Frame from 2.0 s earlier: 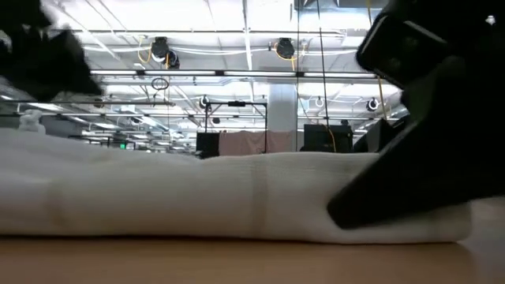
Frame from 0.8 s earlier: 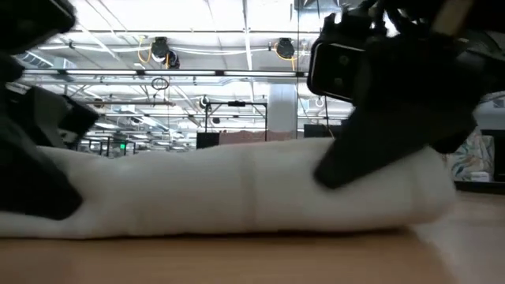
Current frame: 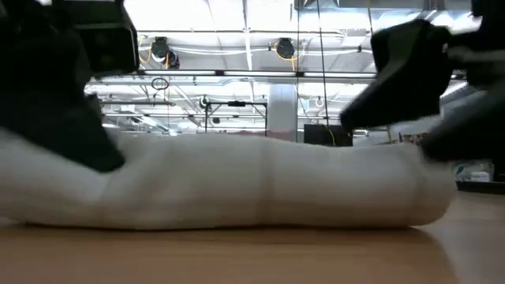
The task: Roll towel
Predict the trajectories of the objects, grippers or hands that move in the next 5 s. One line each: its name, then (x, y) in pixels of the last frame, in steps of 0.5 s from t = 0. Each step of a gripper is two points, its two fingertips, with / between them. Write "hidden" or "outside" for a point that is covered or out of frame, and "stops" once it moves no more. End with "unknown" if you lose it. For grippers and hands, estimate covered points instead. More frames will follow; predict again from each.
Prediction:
white towel with beige stripes: (217, 180) (209, 189) (205, 190) (185, 184) (175, 181) (179, 185) (185, 184) (191, 182) (191, 183) (179, 178) (173, 179)
robot's left gripper: (113, 173)/(111, 167) (101, 198)/(99, 193) (111, 198)/(109, 189) (118, 74)/outside (105, 84)/(6, 48) (127, 160)/(89, 170) (117, 189)/(113, 188) (126, 192)/(125, 188) (133, 190)/(132, 183) (123, 175)/(112, 155) (136, 72)/(99, 41)
robot's right gripper: (424, 146)/(346, 123) (361, 187)/(319, 148) (335, 229)/(311, 205) (313, 226)/(310, 225) (303, 236)/(303, 240) (307, 238)/(307, 243) (359, 180)/(333, 192) (401, 157)/(332, 131) (328, 219)/(304, 183) (296, 223)/(293, 215) (286, 238)/(287, 239)

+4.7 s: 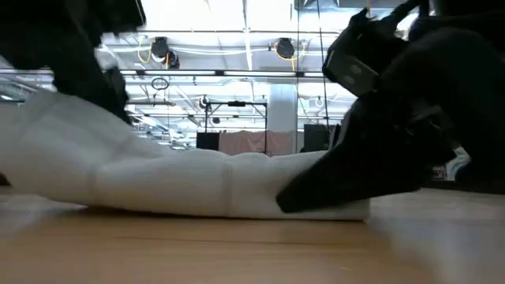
white towel with beige stripes: (174, 177) (173, 181) (172, 185) (179, 179) (186, 174) (186, 173) (181, 176) (174, 180) (161, 181) (152, 179) (147, 180)
robot's left gripper: (127, 127)/(102, 89) (115, 93)/(52, 71) (111, 172)/(34, 209) (112, 201)/(95, 209) (74, 158)/(63, 150) (74, 187)/(71, 182) (91, 184)/(88, 180) (95, 184)/(92, 179) (88, 186)/(60, 168) (96, 78)/(45, 33) (78, 104)/outside
robot's right gripper: (290, 220)/(290, 217) (283, 240)/(285, 243) (286, 243)/(288, 246) (301, 209)/(294, 218) (358, 72)/(318, 101) (446, 133)/(373, 119) (308, 73)/(278, 74) (255, 190)/(260, 161) (247, 216)/(257, 206) (237, 216)/(242, 214) (223, 227)/(229, 230)

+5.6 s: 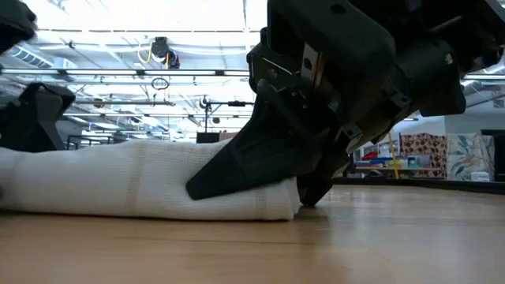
white towel with beige stripes: (140, 181) (143, 173) (146, 174) (141, 177) (132, 179) (119, 174) (115, 166) (118, 167) (123, 171) (137, 173) (147, 174)
robot's left gripper: (68, 178)/outside (32, 197)/(20, 200) (3, 209)/outside (0, 203)/outside (16, 200)/outside (69, 92)/(2, 52) (69, 89)/outside (61, 142)/outside (37, 176)/(24, 179) (33, 192)/(19, 190) (58, 204)/(50, 200)
robot's right gripper: (209, 221)/(215, 226) (273, 169)/(263, 170) (277, 107)/(266, 101) (212, 139)/(220, 121) (203, 200)/(219, 188) (189, 203)/(196, 206) (176, 193)/(182, 201) (176, 196)/(182, 205) (180, 176)/(185, 190) (246, 147)/(242, 143) (238, 94)/(236, 90)

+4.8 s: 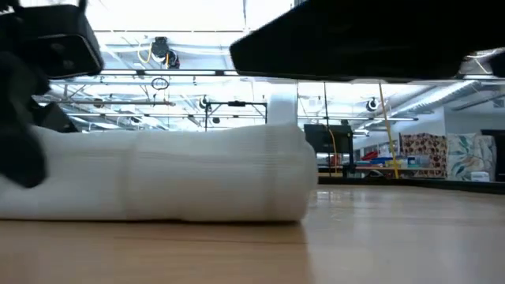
white towel with beige stripes: (146, 175) (147, 174) (147, 174) (147, 175) (146, 177) (141, 179) (134, 177) (130, 176) (127, 176) (123, 173) (120, 169)
robot's left gripper: (42, 197)/(31, 193) (60, 211)/(54, 207) (55, 213)/(47, 209) (50, 215)/(41, 211) (50, 215)/(41, 210) (58, 202)/(42, 192) (72, 129)/(42, 105) (76, 99)/(24, 95) (64, 174)/(12, 196) (38, 184)/(23, 187) (29, 166)/(16, 164)
robot's right gripper: (240, 67)/(241, 74) (208, 148)/(218, 130) (202, 193)/(213, 173) (223, 125)/(226, 110) (201, 168)/(210, 151) (200, 207)/(211, 190) (195, 203)/(202, 201) (178, 197)/(184, 203) (178, 197)/(184, 205) (183, 153)/(186, 167) (200, 65)/(203, 85)

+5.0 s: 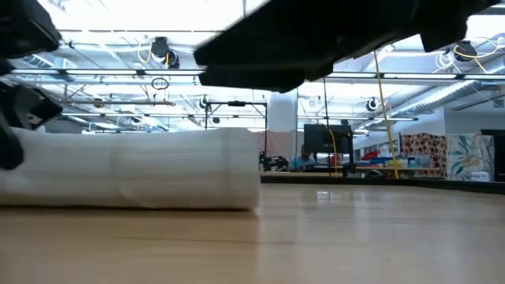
white towel with beige stripes: (120, 169) (125, 171) (130, 174) (130, 174) (128, 173) (129, 171) (137, 170) (146, 171) (154, 174) (158, 173) (162, 171)
robot's left gripper: (29, 166)/(16, 164) (51, 178)/(42, 174) (68, 182)/(53, 177) (80, 142)/(51, 129) (83, 128)/(48, 126) (80, 169)/(50, 183) (74, 171)/(67, 171) (93, 174)/(86, 170) (97, 183)/(91, 180) (115, 177)/(110, 173) (117, 141)/(99, 123)
robot's right gripper: (200, 65)/(203, 85) (173, 161)/(190, 155) (173, 178)/(190, 179) (178, 185)/(186, 193) (180, 186)/(187, 194) (179, 184)/(186, 194) (228, 157)/(234, 172) (197, 89)/(210, 98) (195, 144)/(206, 142) (212, 178)/(222, 179) (216, 184)/(221, 188)

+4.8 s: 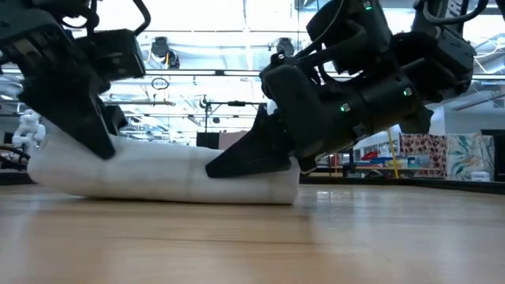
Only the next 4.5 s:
white towel with beige stripes: (162, 172) (163, 170) (163, 170) (170, 170) (175, 170) (171, 171) stops
robot's left gripper: (121, 166)/(108, 156) (133, 101)/(110, 88) (127, 149)/(96, 165) (130, 180)/(116, 191) (122, 193)/(115, 194) (119, 189)/(112, 184) (118, 191)/(111, 186) (126, 142)/(111, 124) (139, 115)/(109, 109) (130, 156)/(96, 174)
robot's right gripper: (214, 183)/(223, 188) (213, 186)/(217, 190) (214, 188)/(218, 195) (213, 182)/(217, 189) (243, 119)/(242, 134) (216, 113)/(223, 118) (199, 174)/(213, 179) (204, 185)/(210, 191) (202, 183)/(205, 189) (202, 182)/(205, 188)

